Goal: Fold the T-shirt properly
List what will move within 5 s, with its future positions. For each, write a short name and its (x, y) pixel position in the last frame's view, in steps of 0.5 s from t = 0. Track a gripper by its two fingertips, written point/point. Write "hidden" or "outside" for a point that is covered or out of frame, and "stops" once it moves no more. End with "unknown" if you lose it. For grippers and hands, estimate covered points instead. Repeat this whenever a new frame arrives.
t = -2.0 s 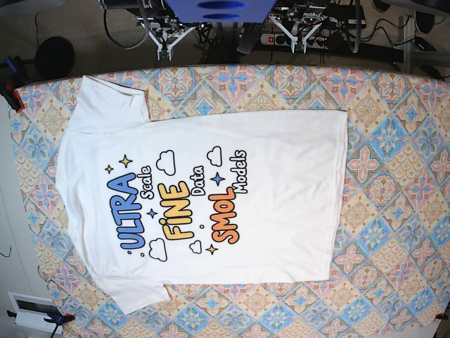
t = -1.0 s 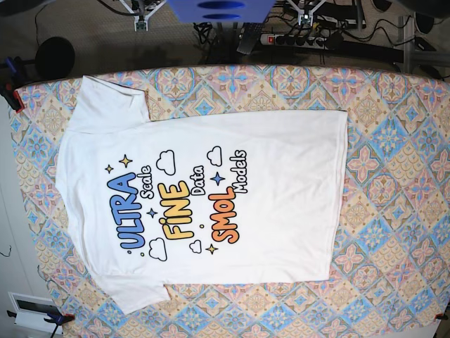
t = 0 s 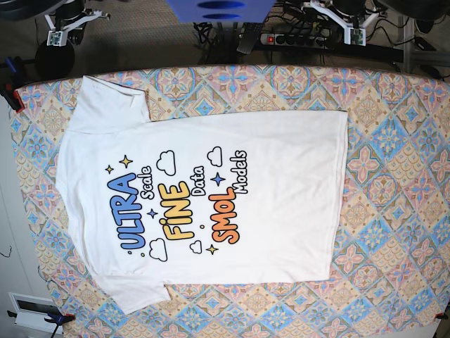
white printed T-shirt: (195, 196) (195, 196) (195, 196) (195, 196) (195, 196) (195, 196) (195, 196) (195, 196) (195, 196) (196, 195) (198, 187)
robot's left gripper: (336, 35)/(335, 34) (339, 86)/(332, 88) (334, 104)/(323, 111) (338, 108)/(329, 117) (325, 117)/(324, 117) (326, 112)/(325, 113) (326, 112)/(325, 112) (326, 112)/(325, 112) (326, 112)/(325, 112) (326, 112)/(325, 112) (330, 104)/(329, 105)
robot's right gripper: (83, 35)/(83, 35) (71, 73)/(71, 73) (72, 81)/(72, 81) (72, 82)/(72, 82) (72, 85)/(71, 84) (75, 76)/(61, 71) (85, 89)/(69, 83) (96, 94)/(80, 88) (98, 88)/(82, 83) (99, 89)/(94, 86) (88, 80)/(88, 79)

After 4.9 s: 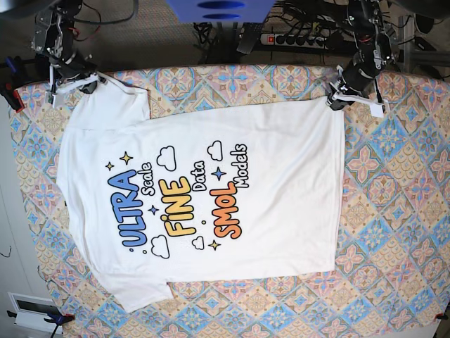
white printed T-shirt: (198, 190) (200, 173) (198, 176) (197, 179) (195, 182) stops
robot's left gripper: (329, 106)/(329, 106) (335, 85)/(334, 85) (335, 61)/(334, 62) (342, 92)/(341, 92) (342, 135)/(342, 135) (333, 155)/(333, 156) (336, 159)/(336, 159) (340, 145)/(329, 153) (344, 116)/(336, 125) (334, 115)/(327, 124) (319, 131)/(319, 132)
robot's right gripper: (97, 83)/(96, 83) (88, 64)/(87, 63) (80, 40)/(79, 40) (80, 67)/(79, 67) (80, 129)/(79, 129) (84, 159)/(83, 159) (99, 174)/(98, 174) (94, 166)/(85, 161) (76, 125)/(66, 119) (77, 120)/(68, 115) (78, 120)/(68, 114)

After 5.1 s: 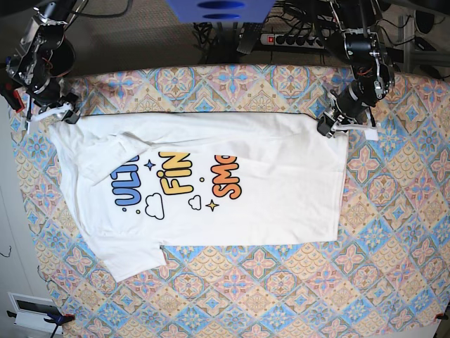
white printed T-shirt: (195, 184) (195, 184) (195, 184) (195, 183) (193, 157) (191, 146) stops
robot's left gripper: (319, 131)/(319, 132) (320, 129)/(320, 129) (320, 129)/(320, 129) (322, 124)/(322, 125) (329, 101)/(328, 101) (328, 87)/(327, 88) (328, 78)/(319, 86) (360, 97)/(350, 104) (362, 165)/(350, 173) (345, 193)/(333, 200) (336, 188)/(323, 195)
robot's right gripper: (82, 112)/(72, 105) (89, 118)/(80, 109) (87, 126)/(78, 117) (82, 121)/(81, 120) (74, 88)/(74, 87) (74, 82)/(70, 78) (59, 82)/(52, 76) (51, 103)/(42, 98) (62, 124)/(53, 119) (78, 150)/(68, 147) (75, 151)/(64, 148)

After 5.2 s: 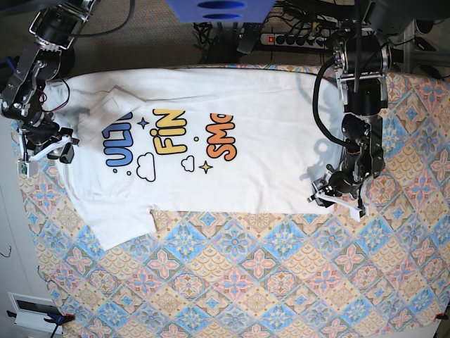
white printed T-shirt: (191, 146) (191, 145) (190, 144) (190, 143) (190, 141) (190, 141) (192, 143) (190, 132) (191, 120) (194, 112) (194, 108)
robot's left gripper: (326, 189)/(313, 196) (314, 181)/(313, 182) (316, 175)/(315, 175) (316, 169)/(315, 169) (323, 162)/(322, 162) (323, 162)/(322, 162) (324, 164)/(323, 164) (325, 152)/(324, 152) (339, 131)/(338, 131) (346, 108)/(345, 108) (352, 101)/(339, 103)
robot's right gripper: (75, 152)/(64, 149) (72, 160)/(62, 156) (80, 184)/(70, 182) (80, 188)/(70, 187) (78, 178)/(67, 177) (80, 171)/(76, 171) (78, 187)/(77, 187) (64, 166)/(63, 166) (58, 151)/(57, 151) (52, 134)/(51, 134) (56, 127)/(47, 128)

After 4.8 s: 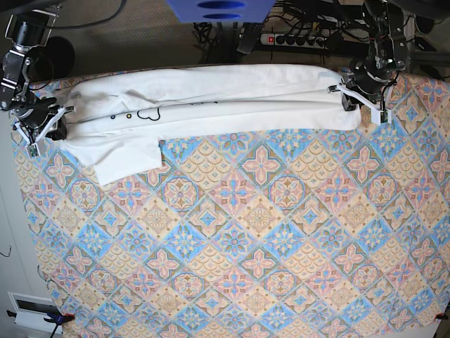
robot's left gripper: (348, 103)/(344, 104) (352, 101)/(338, 103) (352, 102)/(337, 104) (355, 102)/(334, 107) (364, 119)/(344, 126) (362, 122)/(341, 127) stops
robot's right gripper: (63, 128)/(60, 128) (49, 131)/(40, 132) (70, 180)/(61, 183) (93, 168)/(80, 172) (117, 168)/(101, 173) (120, 172)/(104, 177) (120, 174)/(104, 179) (109, 176)/(93, 179) (114, 169)/(104, 171) (107, 160)/(106, 161) (72, 151)/(71, 151)

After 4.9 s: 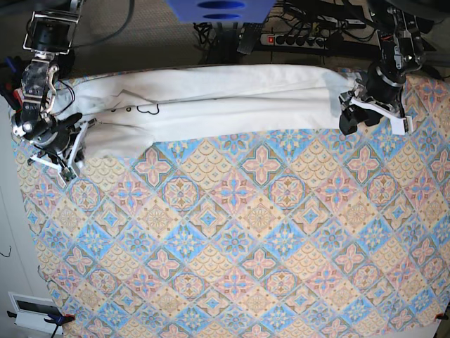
white printed T-shirt: (199, 106) (202, 103) (202, 103) (202, 103) (202, 103) (198, 101) (252, 117) (239, 115) (225, 113) stops
robot's left gripper: (360, 122)/(339, 128) (360, 116)/(340, 122) (370, 114)/(349, 118) (380, 101)/(359, 106) (348, 103)/(328, 107) (333, 101)/(331, 101) (399, 141)/(397, 142) (348, 139)/(346, 139) (296, 133)/(294, 133) (297, 126)/(282, 128) (337, 134)/(321, 136)
robot's right gripper: (78, 152)/(77, 153) (73, 126)/(73, 126) (83, 106)/(72, 112) (81, 115)/(71, 121) (82, 115)/(71, 121) (81, 115)/(70, 120) (81, 115)/(70, 121) (81, 120)/(70, 126) (80, 120)/(69, 126) (81, 120)/(70, 126) (91, 106)/(80, 111)

